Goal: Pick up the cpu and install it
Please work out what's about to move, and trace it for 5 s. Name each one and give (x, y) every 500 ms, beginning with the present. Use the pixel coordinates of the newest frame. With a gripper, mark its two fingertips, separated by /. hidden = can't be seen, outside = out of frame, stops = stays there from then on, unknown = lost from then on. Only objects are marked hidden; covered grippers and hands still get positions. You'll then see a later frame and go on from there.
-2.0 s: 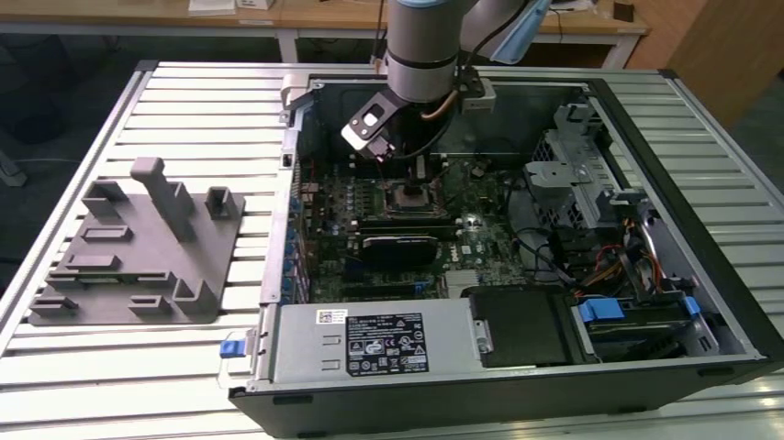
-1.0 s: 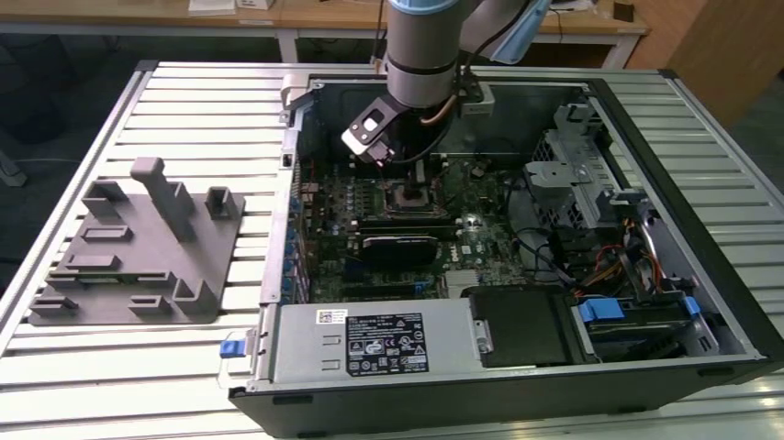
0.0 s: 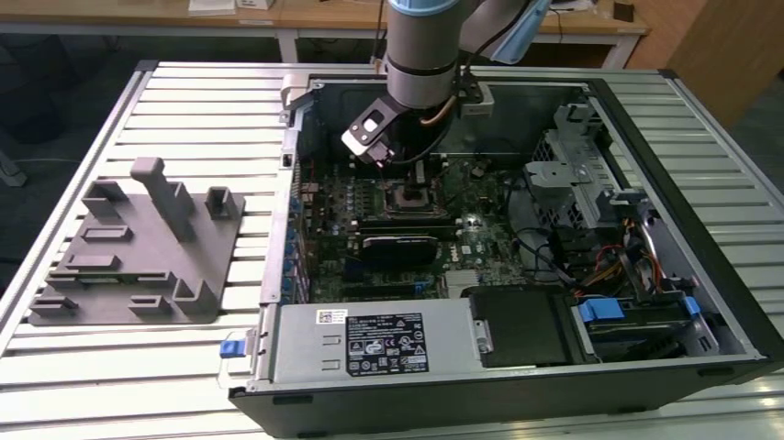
gripper: (411, 196)/(411, 196) (411, 196)/(411, 196) (411, 194)/(411, 194) (412, 190)/(412, 190) (412, 186)/(412, 185) (413, 181)/(413, 180) (414, 176)/(414, 175) (415, 171)/(414, 171) stops

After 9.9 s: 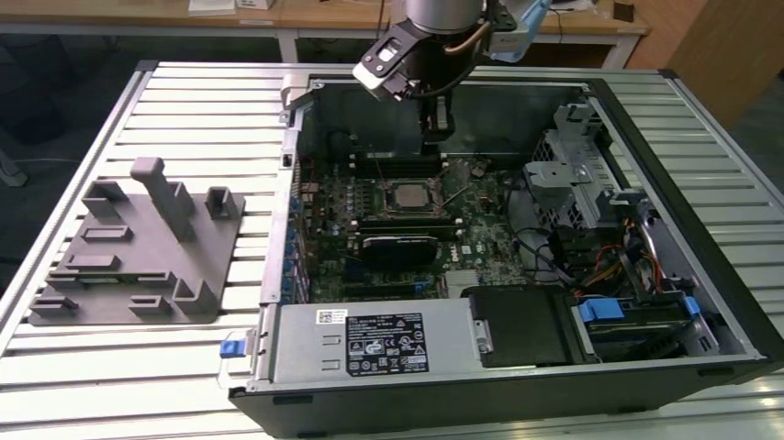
gripper: (427, 153)/(427, 153) (435, 153)/(435, 153) (443, 153)/(443, 153) (451, 153)/(450, 153) (457, 153)/(457, 153) (466, 153)/(466, 153) (474, 154)/(474, 153) (479, 158)/(479, 158) (480, 162)/(480, 162) (480, 167)/(480, 167) (479, 171)/(479, 171)

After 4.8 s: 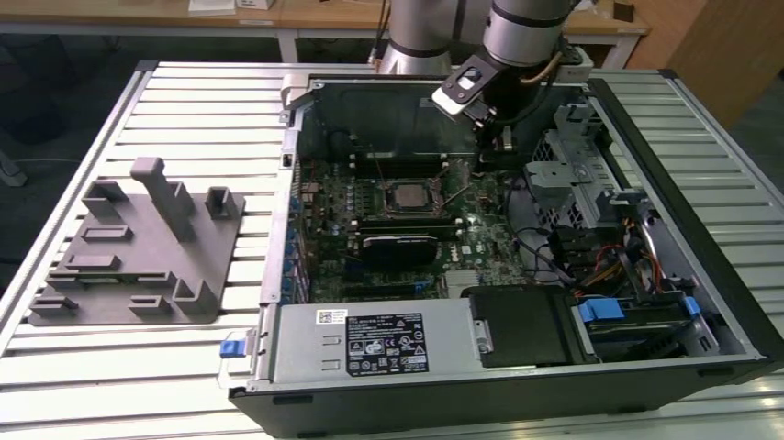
thin metal socket lever: (456, 197) (456, 197) (455, 196) (453, 196) (452, 195) (448, 194) (442, 192) (436, 191) (432, 191) stops
gripper: (479, 170)/(479, 169) (479, 173)/(479, 172) (479, 173)/(479, 173) (477, 173)/(477, 173) (471, 173)/(471, 173) (464, 174)/(464, 173) (456, 174)/(456, 173) (447, 174)/(447, 173) (437, 174)/(437, 174) stops

